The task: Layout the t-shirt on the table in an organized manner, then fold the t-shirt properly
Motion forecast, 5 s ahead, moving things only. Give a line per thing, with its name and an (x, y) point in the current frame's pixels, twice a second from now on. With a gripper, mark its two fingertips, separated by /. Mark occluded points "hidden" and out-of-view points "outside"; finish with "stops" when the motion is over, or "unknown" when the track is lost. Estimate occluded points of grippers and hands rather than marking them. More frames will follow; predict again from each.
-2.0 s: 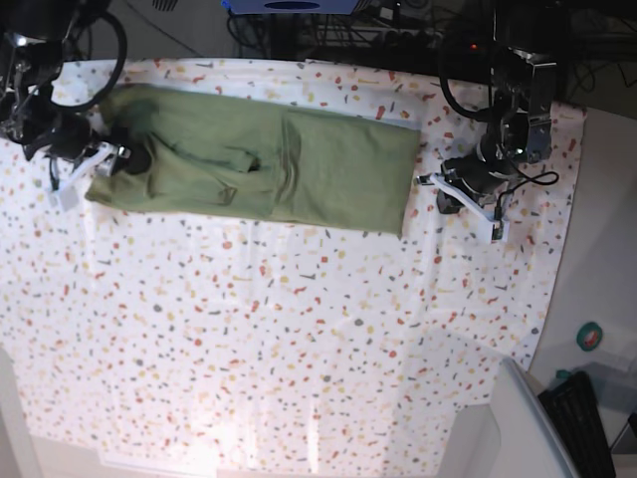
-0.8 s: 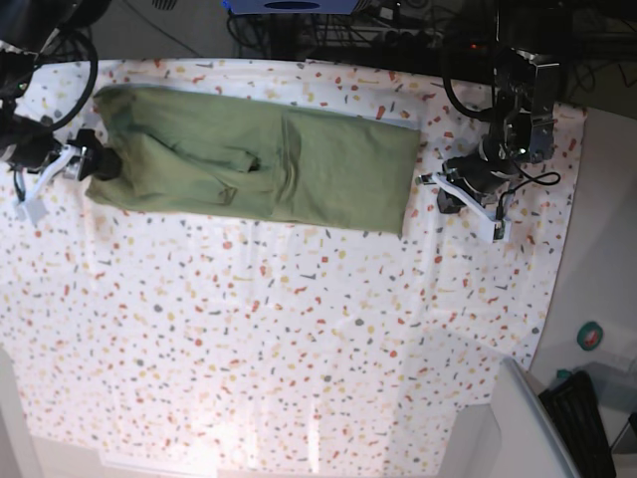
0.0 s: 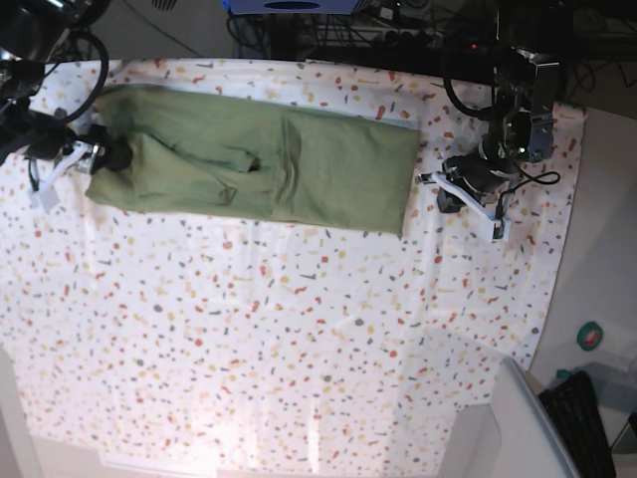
green t-shirt: (255, 160) (253, 162) (244, 173) (249, 175) (272, 174) (276, 177) (276, 171) (276, 168) stops
robot's left gripper: (441, 199)/(441, 199) (404, 197)/(403, 197) (368, 197)/(368, 197) (346, 192)/(346, 192) (340, 188)/(340, 188) (341, 188)/(340, 188) (342, 180)/(341, 180) (435, 172)/(434, 172) (551, 149)/(551, 149) (553, 144)/(553, 144) (552, 142)/(552, 142)
robot's right gripper: (125, 167)/(101, 157) (123, 161)/(120, 160) (115, 187)/(112, 187) (182, 203)/(179, 202) (269, 187)/(265, 187) (294, 197)/(291, 197) (314, 191)/(311, 191) (312, 187)/(308, 187) (307, 181)/(303, 181) (305, 177)/(302, 177) (306, 173)/(302, 173)

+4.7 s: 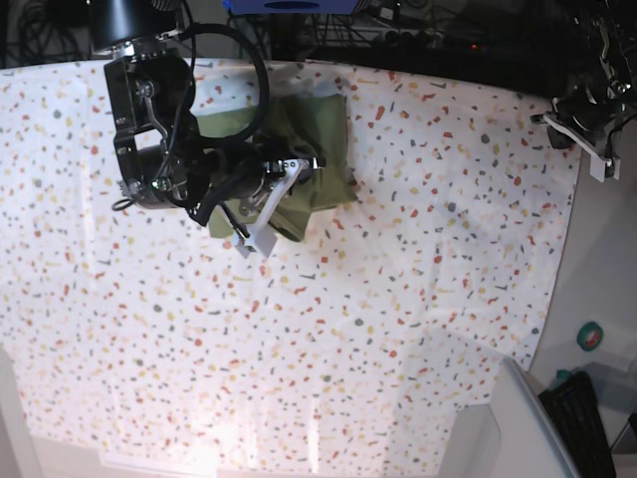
green t-shirt: (273, 165) (274, 164) (275, 162) (277, 160) (281, 159) (284, 159) (285, 159) (285, 159) (285, 158) (286, 156) (288, 153)
robot's right gripper: (306, 178)/(302, 178) (305, 168)/(301, 168) (340, 174)/(315, 181) (250, 201)/(250, 201) (336, 169)/(336, 169) (300, 210)/(299, 210) (353, 176)/(353, 177) (317, 182)/(316, 182) (310, 178)/(310, 178) (330, 144)/(330, 144) (312, 183)/(312, 183)

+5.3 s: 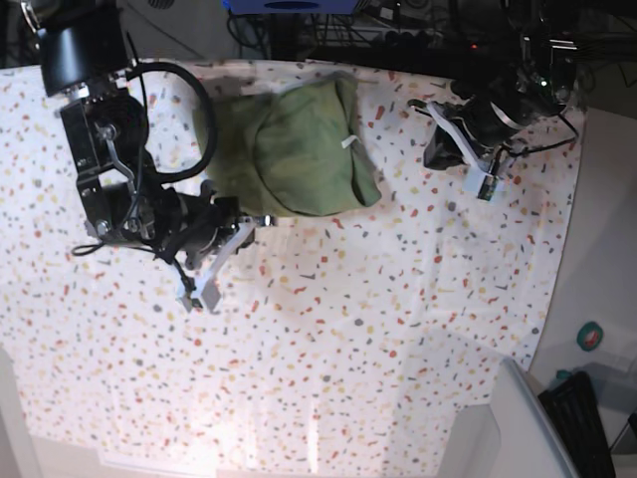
green t-shirt: (286, 151) (286, 151) (286, 153) (284, 154) (283, 155) (282, 155) (296, 148) (283, 148) (255, 153) (235, 163) (229, 170)
robot's left gripper: (425, 162)/(425, 162) (349, 143)/(348, 143) (351, 140)/(351, 140) (340, 168)/(340, 168) (384, 162)/(337, 149) (362, 157)/(318, 152) (342, 161)/(335, 160) (326, 191)/(322, 183) (252, 214)/(251, 206) (227, 230)/(227, 222) (215, 227)/(215, 219)
robot's right gripper: (247, 241)/(246, 241) (238, 233)/(237, 233) (210, 239)/(210, 239) (192, 256)/(192, 256) (153, 240)/(152, 240) (136, 226)/(135, 226) (96, 236)/(96, 236) (70, 189)/(69, 189) (84, 161)/(84, 161) (128, 146)/(128, 146) (165, 147)/(165, 147)

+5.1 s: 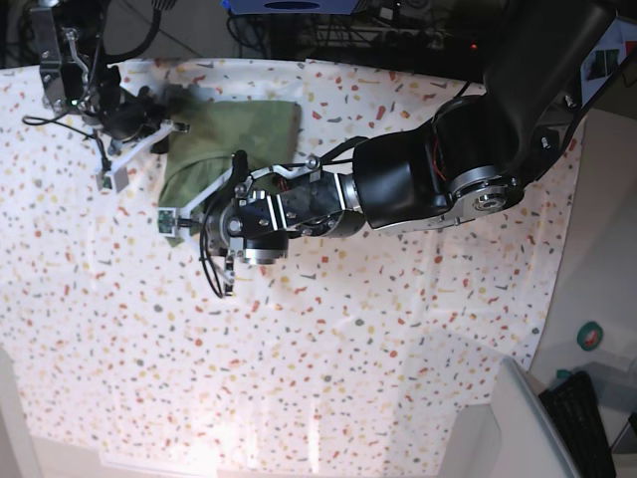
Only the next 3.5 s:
robot's left gripper: (215, 227)/(215, 219) (212, 244)/(214, 223) (208, 258)/(210, 224) (245, 303)/(245, 303) (401, 115)/(401, 115) outside outside outside
robot's right gripper: (165, 147)/(165, 147) (165, 146)/(165, 146) (165, 146)/(165, 146) (113, 127)/(112, 127) (45, 62)/(44, 62) outside outside outside

